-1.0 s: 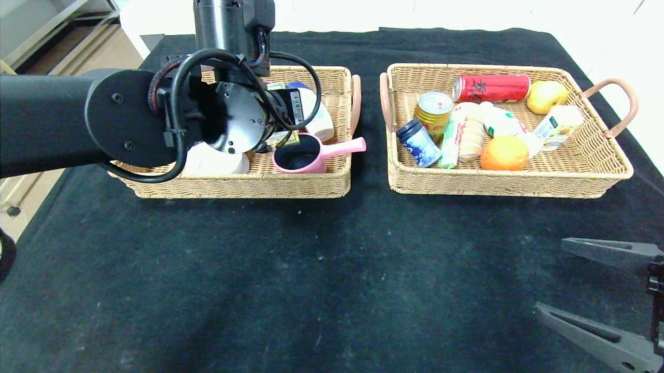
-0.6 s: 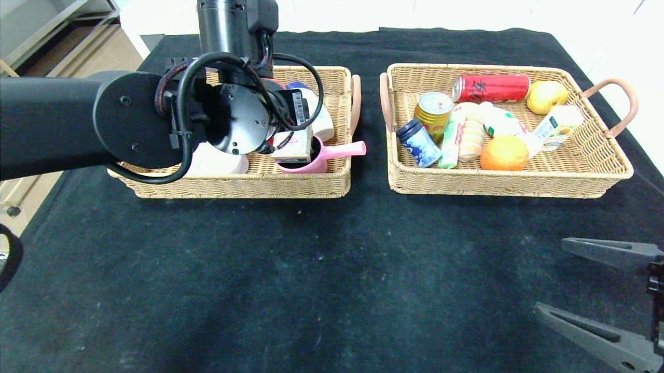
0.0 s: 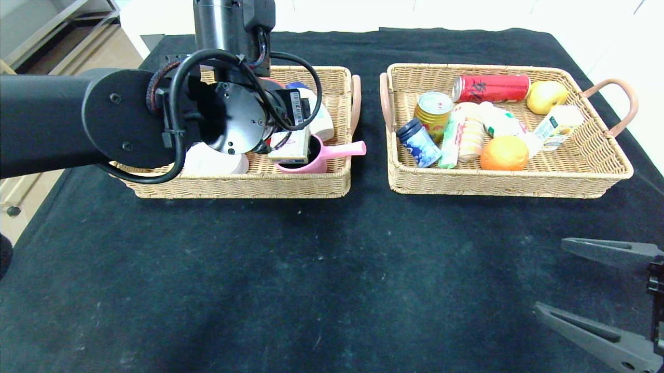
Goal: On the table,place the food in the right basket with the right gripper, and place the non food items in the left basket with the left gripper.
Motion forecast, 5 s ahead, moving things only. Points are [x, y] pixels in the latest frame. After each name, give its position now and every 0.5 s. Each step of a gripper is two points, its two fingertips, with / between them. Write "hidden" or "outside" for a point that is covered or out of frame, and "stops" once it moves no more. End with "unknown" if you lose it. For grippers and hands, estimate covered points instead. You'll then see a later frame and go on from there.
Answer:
left gripper: [241, 114]/[308, 115] [228, 110]/[297, 113] [219, 133]/[293, 138] [194, 184]/[276, 191] [142, 203]/[233, 212] [91, 190]/[186, 212] [0, 174]/[68, 194] outside outside outside outside
right gripper: [535, 306]/[562, 242] [536, 306]/[562, 241] [538, 304]/[564, 240] [542, 294]/[569, 233] [549, 283]/[581, 227] [575, 285]/[613, 235] outside outside outside outside outside

